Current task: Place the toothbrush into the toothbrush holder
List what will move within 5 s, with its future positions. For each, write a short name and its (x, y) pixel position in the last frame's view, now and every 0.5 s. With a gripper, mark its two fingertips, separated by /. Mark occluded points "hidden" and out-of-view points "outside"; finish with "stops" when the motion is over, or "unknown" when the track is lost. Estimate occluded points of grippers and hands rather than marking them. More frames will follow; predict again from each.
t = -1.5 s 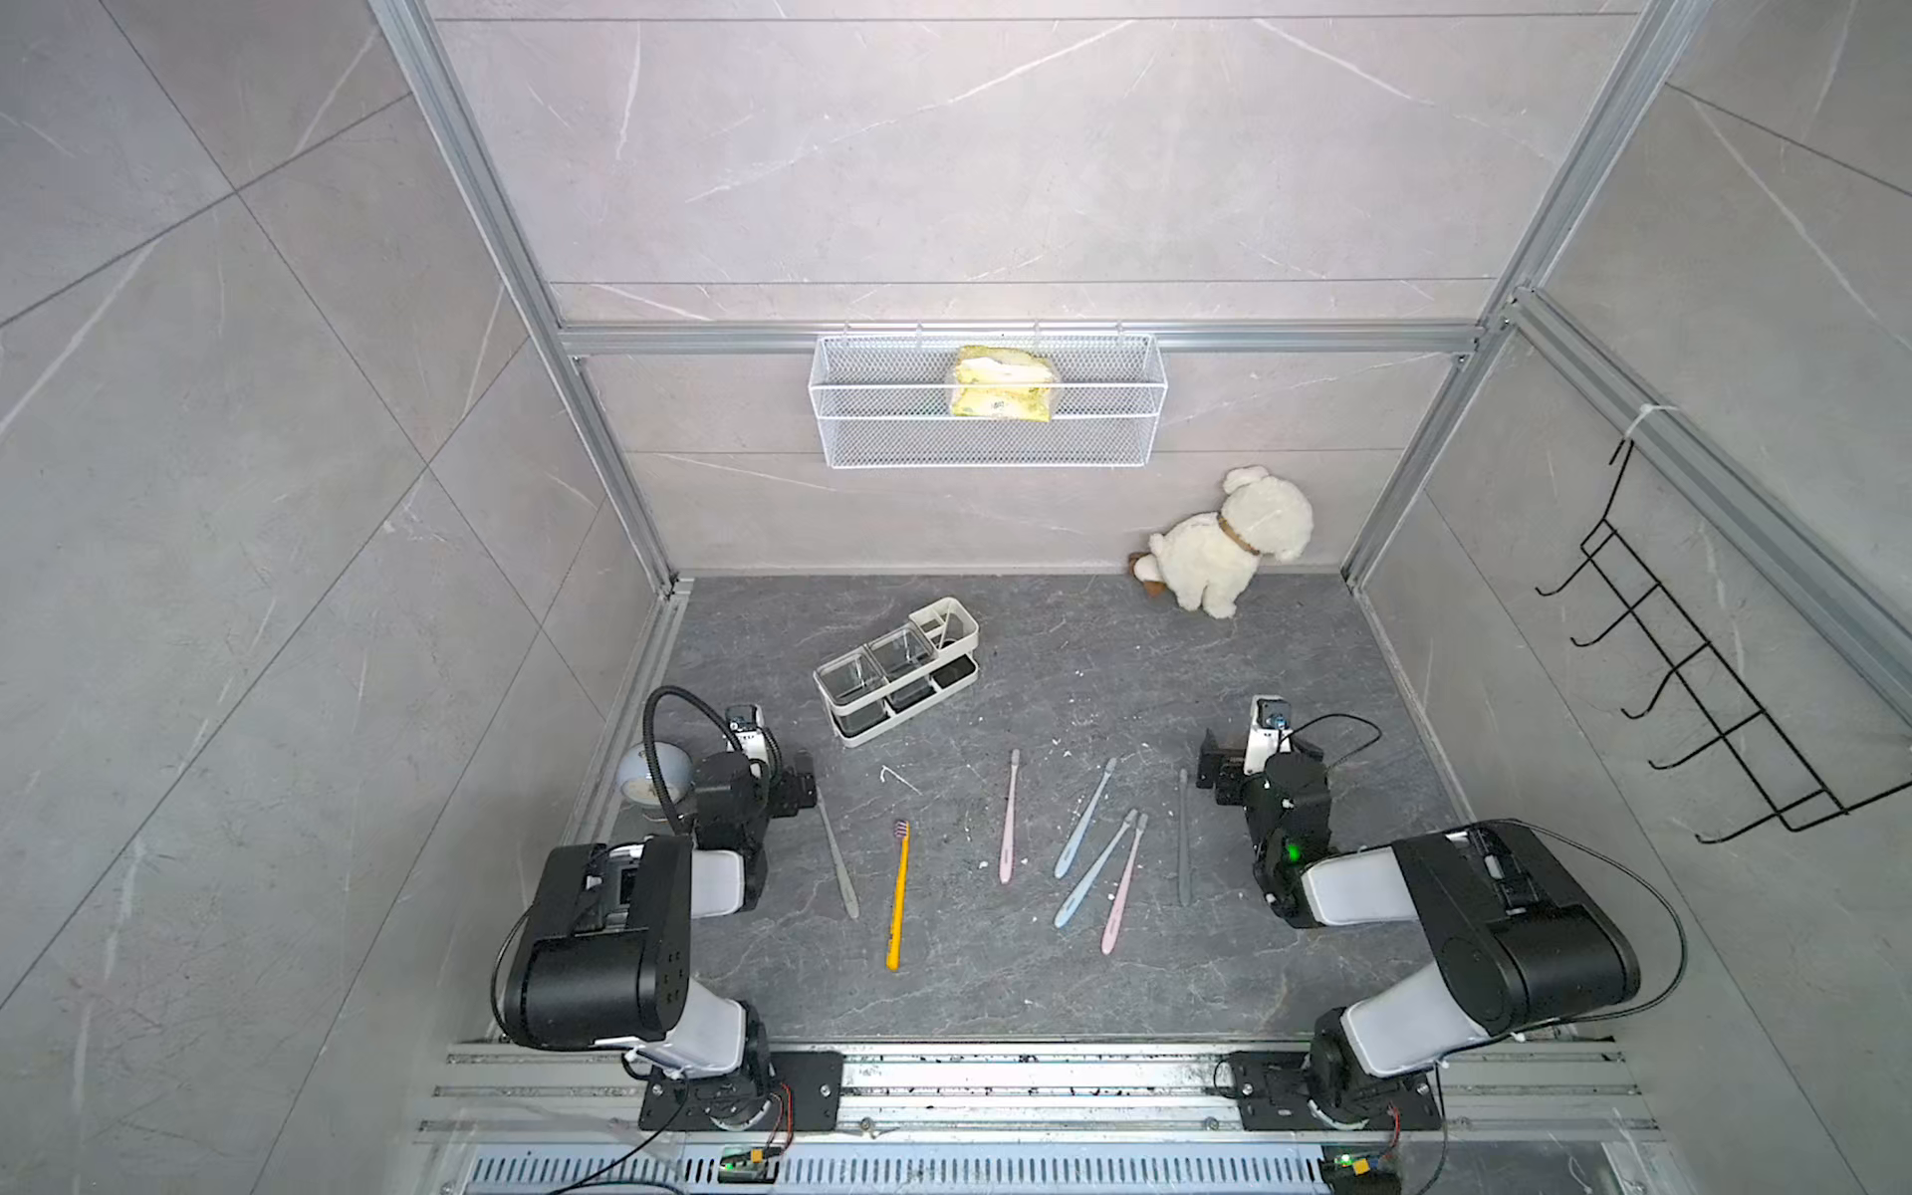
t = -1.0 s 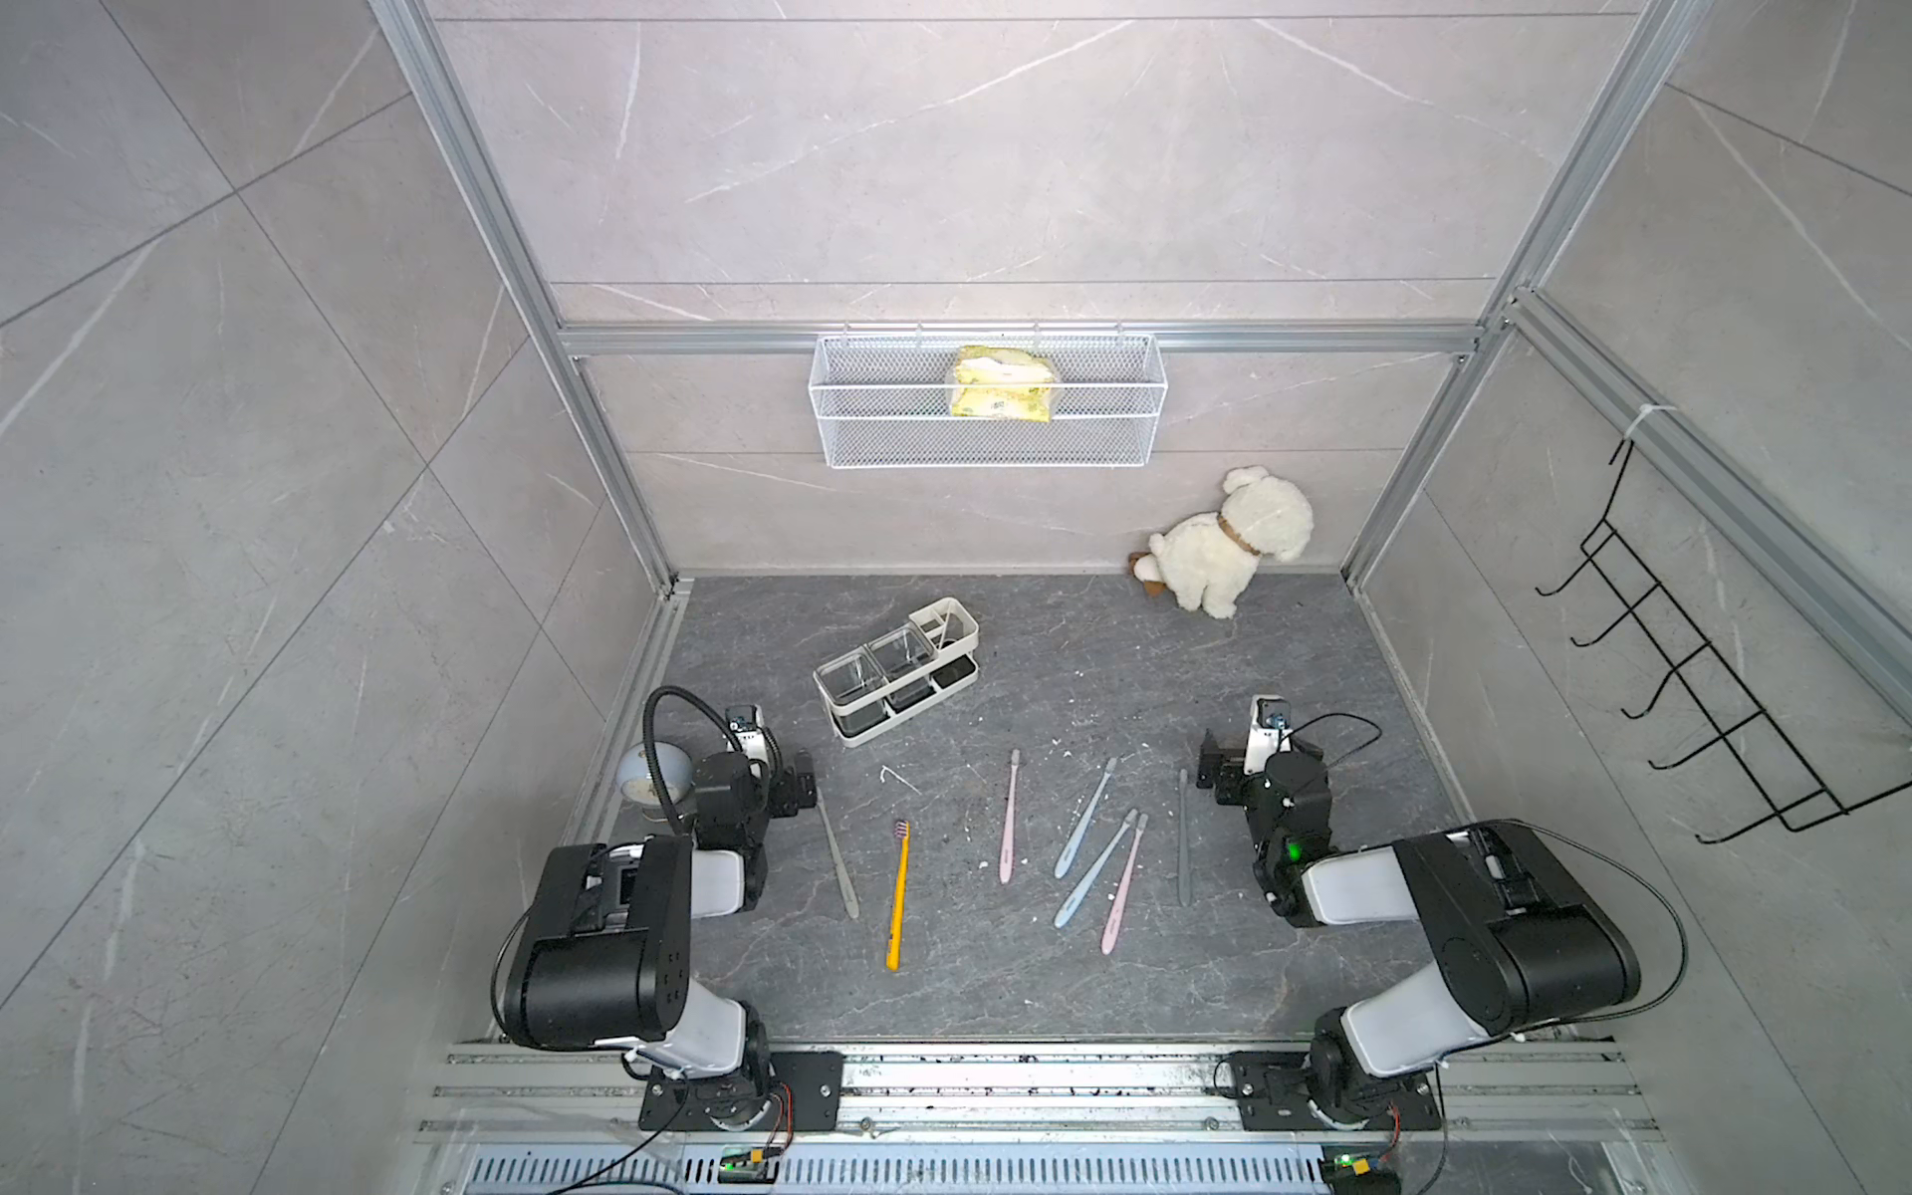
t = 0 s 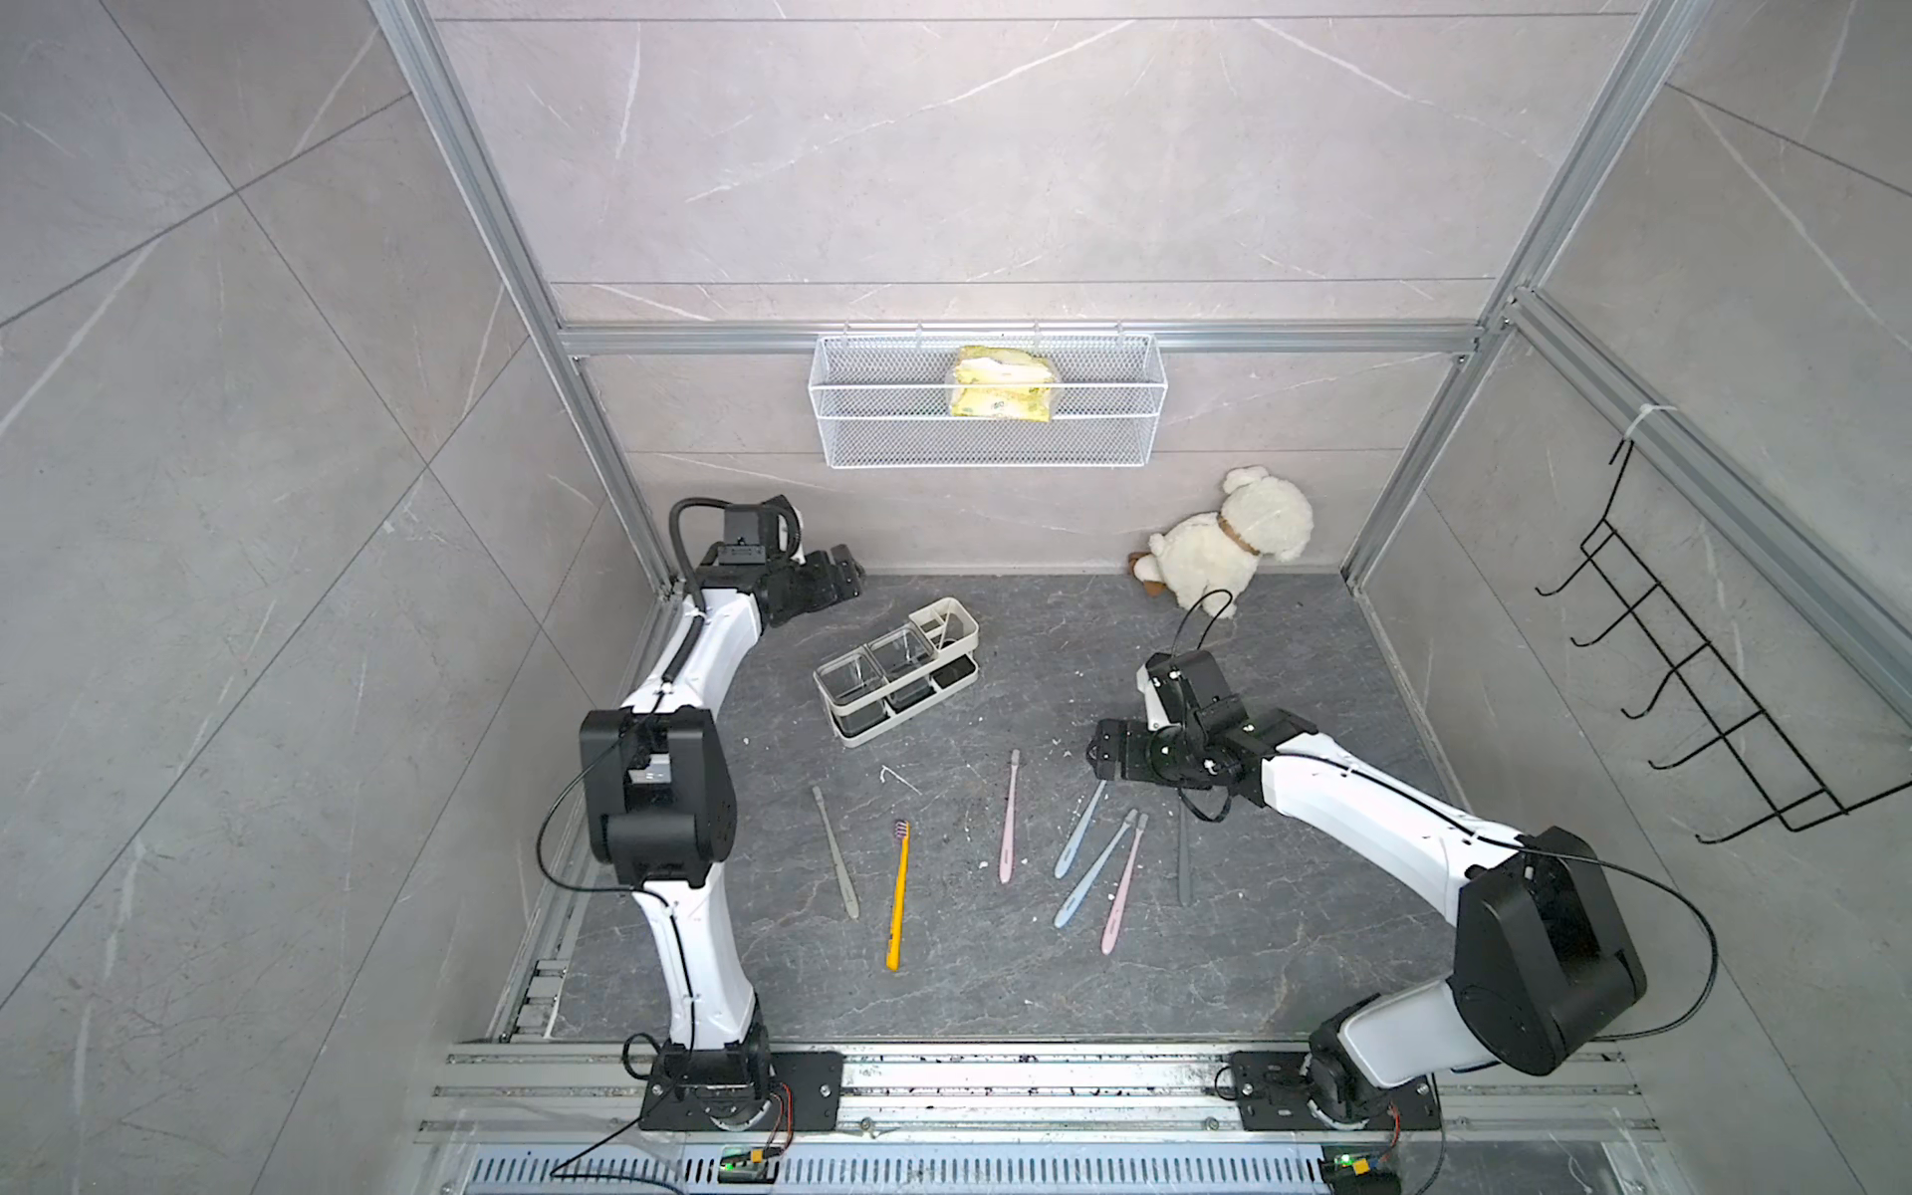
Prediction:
white toothbrush holder: (896, 669) (915, 681) (934, 694) (969, 729) (995, 755) stops
robot's left gripper: (812, 597)/(866, 576) (922, 622)/(962, 603) (963, 649)/(995, 634) (1010, 692)/(1039, 687) (1031, 723)/(1072, 722) (977, 678)/(1037, 676) (895, 825)/(954, 810) (942, 828)/(989, 811) (933, 792)/(983, 779) (903, 770)/(964, 761) (897, 764)/(959, 757)
robot's right gripper: (1089, 753)/(1156, 758) (1077, 772)/(1140, 778) (1093, 796)/(1159, 806) (1109, 819)/(1178, 830) (1103, 785)/(1172, 793) (1061, 687)/(1118, 691) (1058, 699)/(1089, 703) (1057, 712)/(1080, 716) (1055, 725)/(1102, 733) (1130, 710)/(1195, 715) (1150, 834)/(1211, 842)

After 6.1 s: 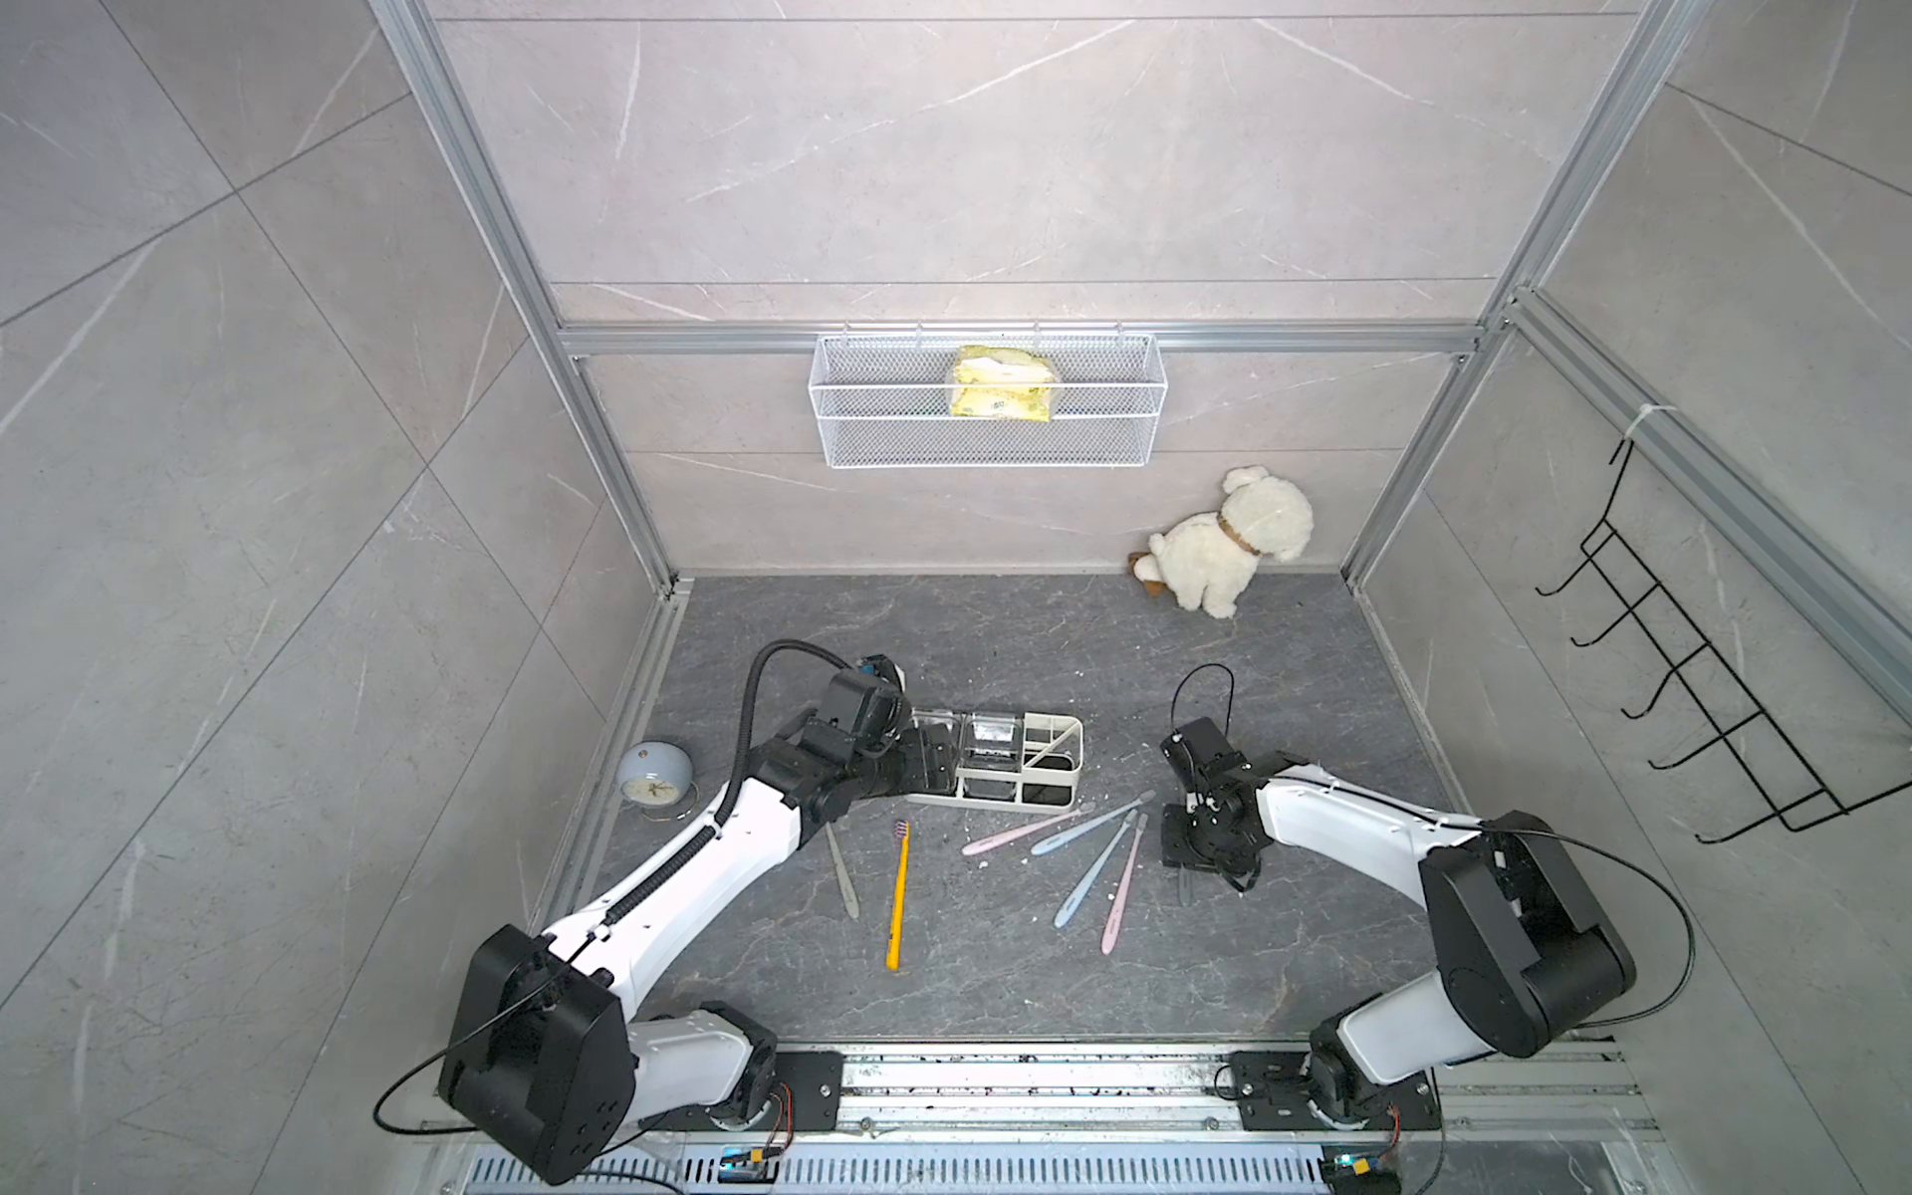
robot's left gripper: (895, 764)/(957, 755) (879, 709)/(947, 690) (855, 692)/(925, 673) (834, 786)/(902, 753) (870, 771)/(940, 747) (901, 761)/(972, 741) (922, 754)/(992, 737) (933, 754)/(1002, 738) (937, 749)/(1007, 734) (929, 757)/(1000, 743) (926, 762)/(1000, 751)

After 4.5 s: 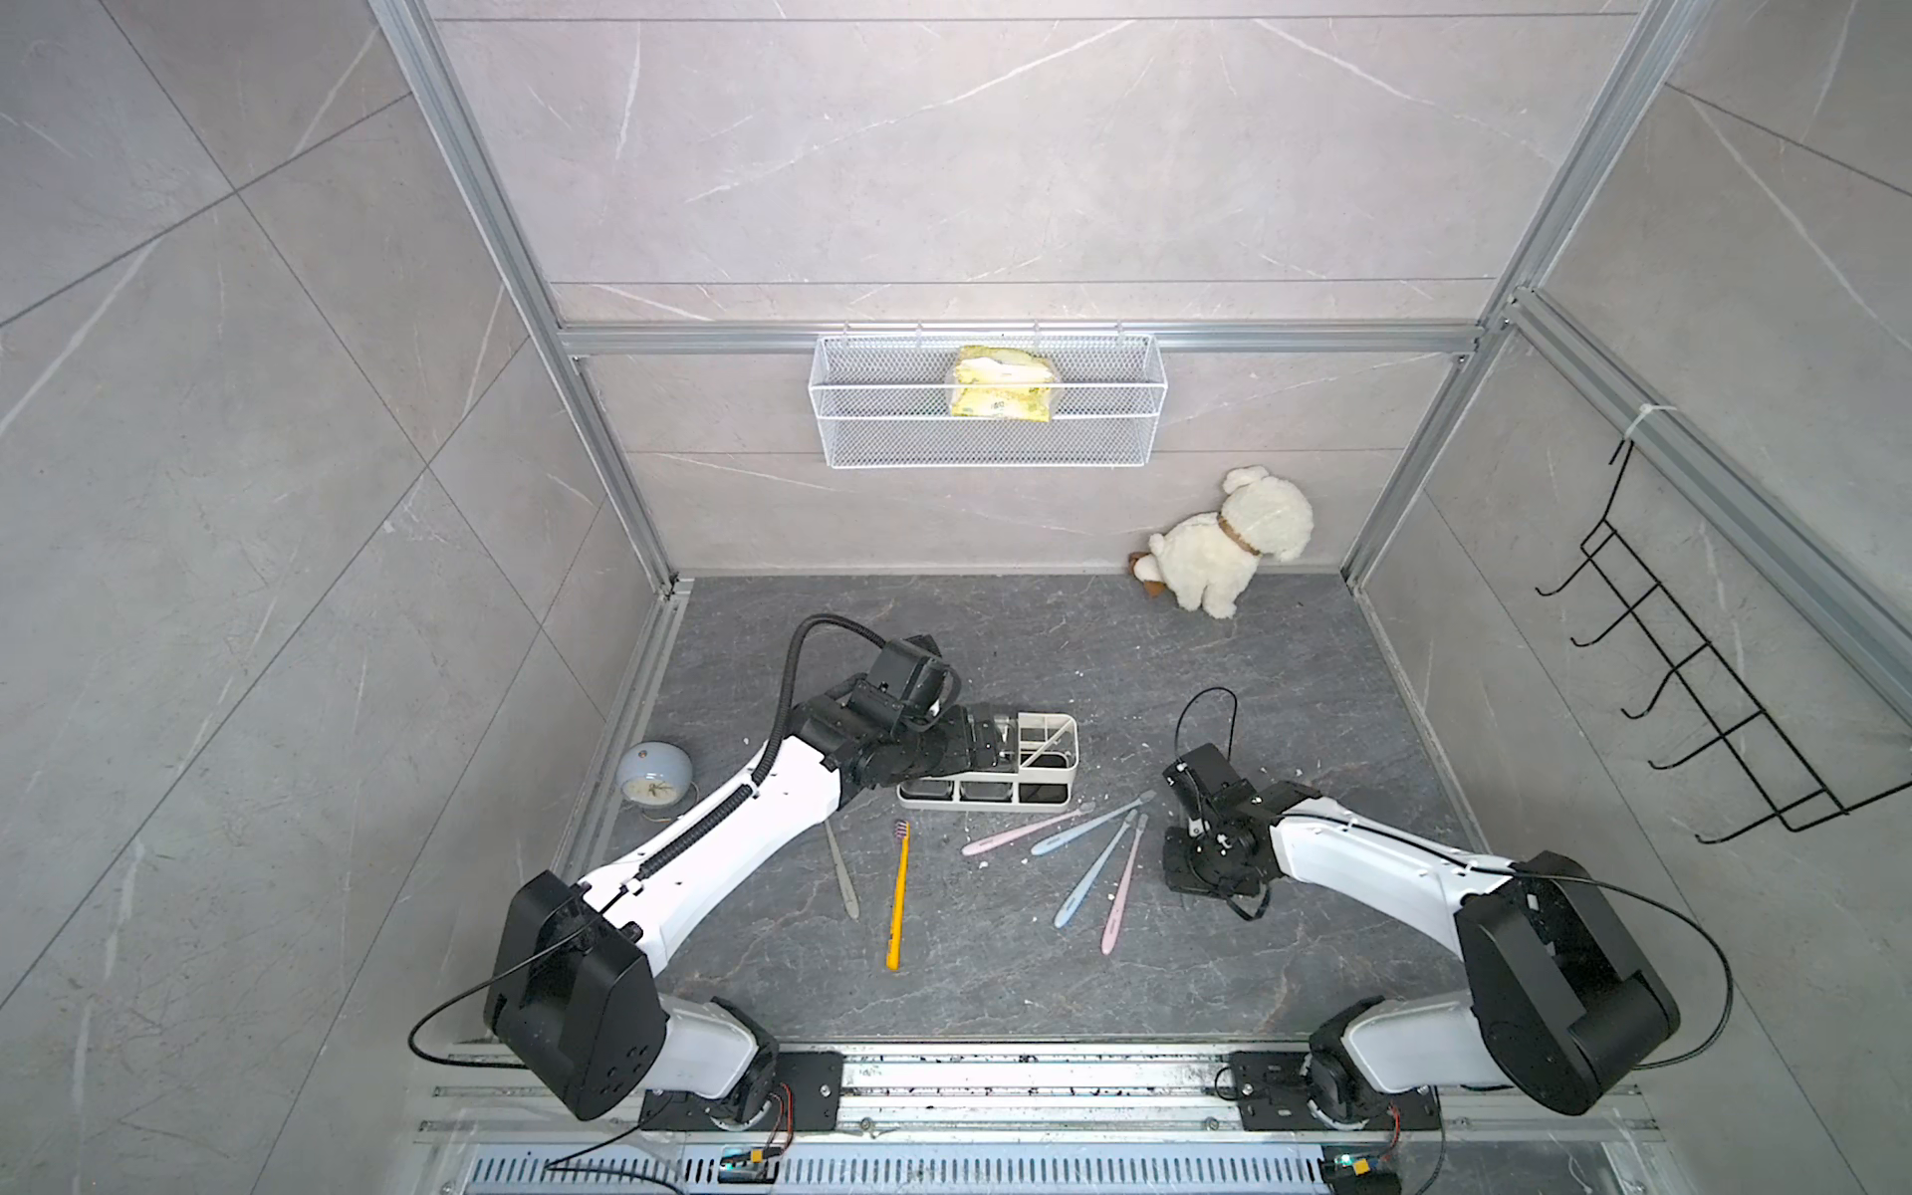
grey toothbrush: (1183, 836) (1179, 829) (1170, 819) (1151, 807) (1133, 794) (1124, 788) (1076, 741) (1013, 678) (1022, 682) (1036, 679) (1047, 680)
robot's left gripper: (929, 757)/(1000, 743) (926, 762)/(1000, 751) (984, 741)/(1049, 720) (1054, 743)/(1112, 721) (1101, 745)/(1147, 726) (1124, 737)/(1129, 735) (1079, 686)/(1084, 685) (1018, 588)/(1023, 589) (1020, 585)/(1026, 586) (1023, 596)/(1029, 597) (1050, 596)/(1055, 598)
robot's right gripper: (1180, 877)/(1190, 878) (1179, 872)/(1187, 873) (1166, 852)/(1173, 853) (1141, 841)/(1147, 841) (1134, 836)/(1140, 836) (1133, 835)/(1139, 835) (1136, 835)/(1181, 838) (1155, 861)/(1202, 869) (1163, 872)/(1213, 882) stops

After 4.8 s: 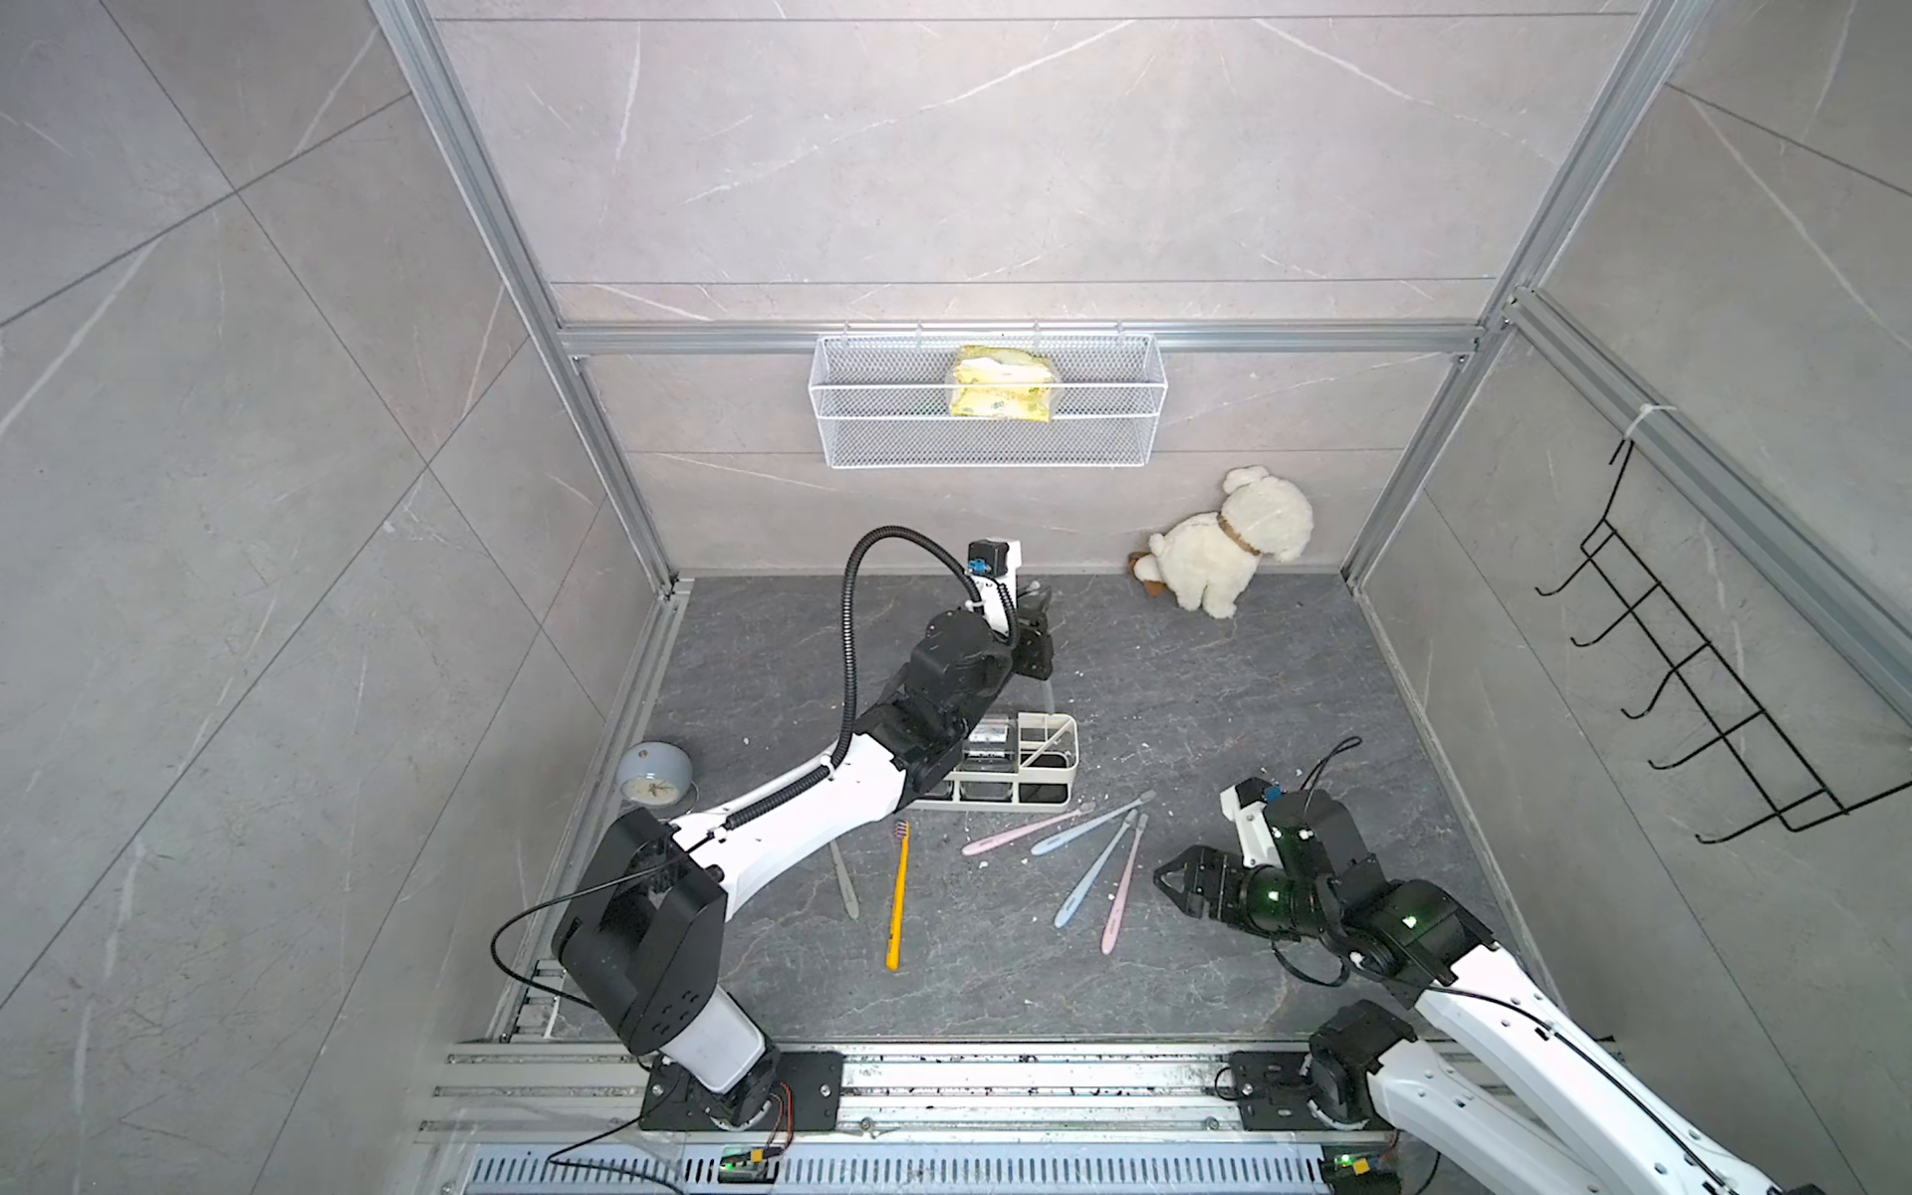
grey toothbrush: (1049, 672) (1044, 690) (1036, 706) hidden hidden hidden hidden (1019, 717) stops
robot's left gripper: (1042, 590)/(1048, 591) (1045, 613)/(1051, 615) (1043, 623)/(1049, 624) (1036, 650)/(1042, 651) (1032, 661)/(1037, 663) (1024, 657)/(1030, 657) (1017, 664)/(1029, 666) (987, 646)/(1050, 656) (971, 667)/(1041, 673) (936, 711)/(1005, 712) (939, 742)/(1006, 740)
robot's right gripper: (1155, 877)/(1205, 890) (1154, 875)/(1204, 888) (1153, 877)/(1203, 892) (1156, 889)/(1208, 905) (1154, 887)/(1206, 904) (1154, 887)/(1206, 904) (1153, 886)/(1205, 903) (1151, 889)/(1204, 909) (1103, 877)/(1155, 884) (1128, 889)/(1142, 889) (1129, 912)/(1173, 912)

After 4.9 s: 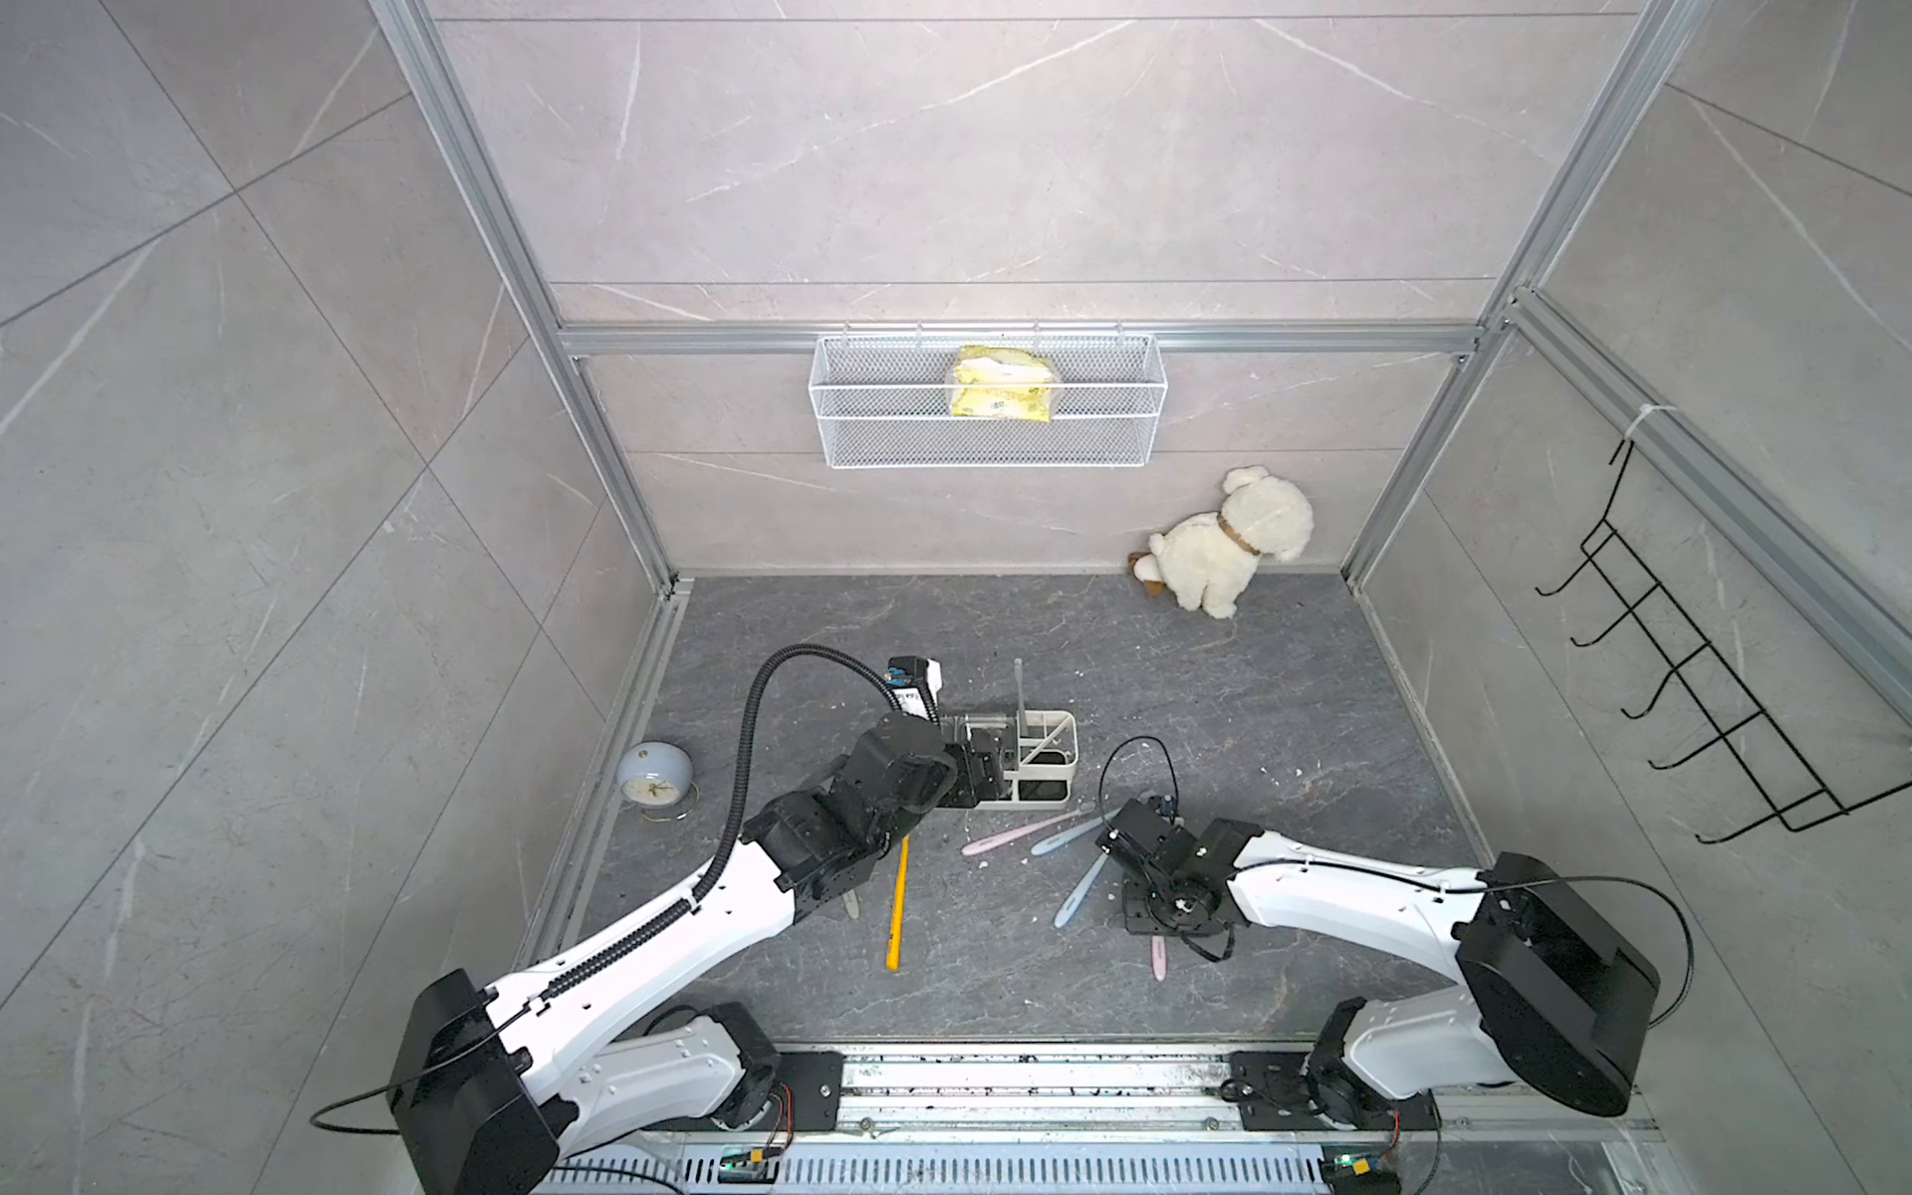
robot's left gripper: (936, 738)/(1003, 737) (958, 758)/(1025, 759) (976, 764)/(1045, 769) (989, 769)/(1065, 768) (977, 783)/(1052, 782) (977, 794)/(1052, 792) (1003, 800)/(1077, 798) (994, 794)/(1067, 790) (988, 800)/(1061, 796) (998, 806)/(1072, 803) (1006, 804)/(1079, 801)
robot's right gripper: (1136, 910)/(1172, 910) (1140, 933)/(1158, 933) (1134, 942)/(1144, 942) (1121, 945)/(1165, 940) (1132, 964)/(1149, 961) (1127, 955)/(1135, 954) (1123, 957)/(1175, 948) (1120, 951)/(1157, 944) (1122, 930)/(1130, 930) (1144, 942)/(1153, 941) (1128, 974)/(1158, 967)

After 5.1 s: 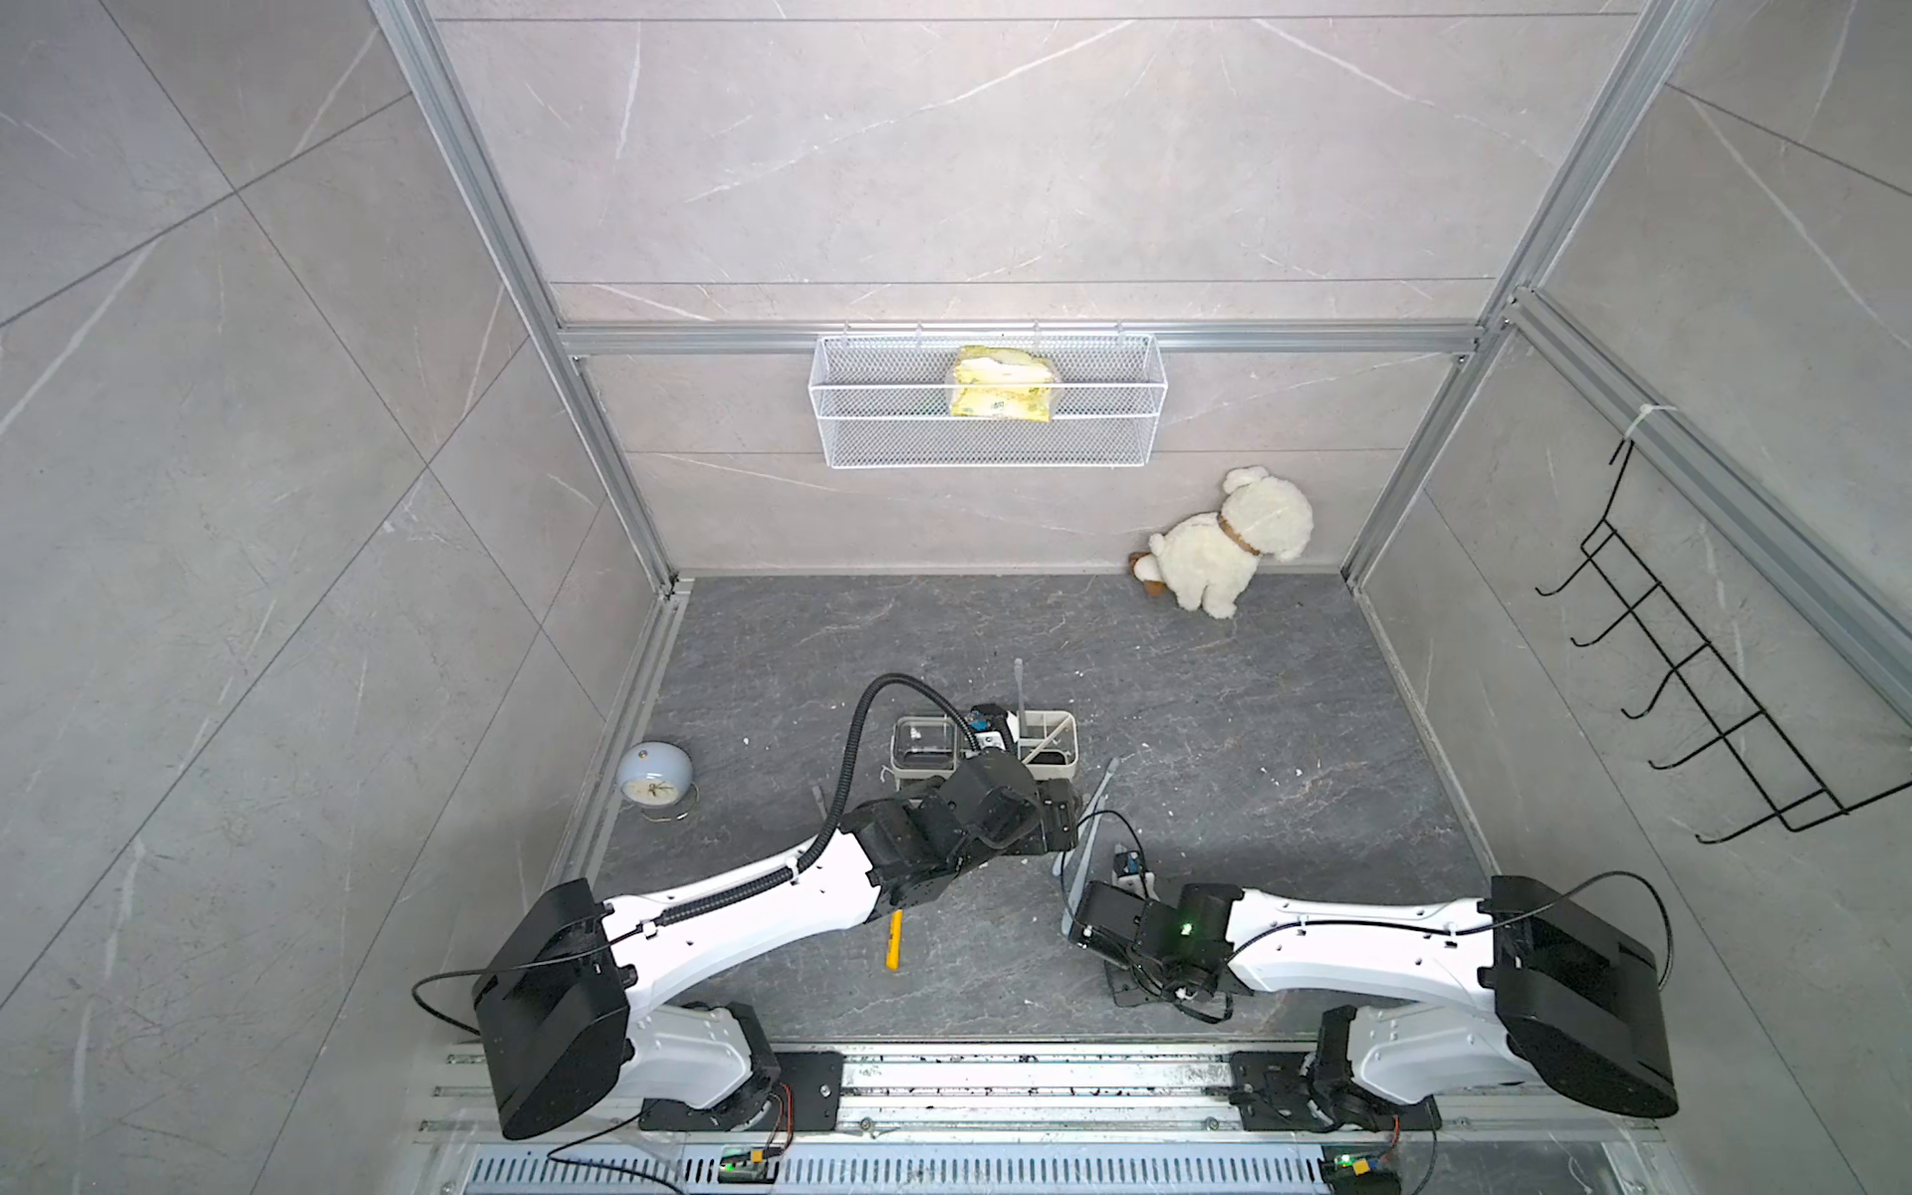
pink toothbrush: (1126, 926) (1129, 918) (1134, 900) (1127, 870) (1116, 819) (1105, 769) hidden hidden hidden hidden hidden
robot's left gripper: (1005, 804)/(1078, 801) (1002, 803)/(1075, 800) (1036, 807)/(1108, 803) (1078, 808)/(1133, 802) (1115, 808)/(1123, 807) (1119, 731)/(1123, 731) (1100, 590)/(1103, 591) (1085, 596)/(1089, 597) (1076, 590)/(1080, 591) (1093, 638)/(1097, 640) (1084, 679)/(1087, 680)
robot's right gripper: (1129, 971)/(1147, 967) (1145, 962)/(1152, 961) (1142, 943)/(1148, 942) (1133, 935)/(1139, 934) (1125, 935)/(1131, 934) (1121, 913)/(1177, 904) (1132, 891)/(1191, 882) (1158, 892)/(1216, 887) stops

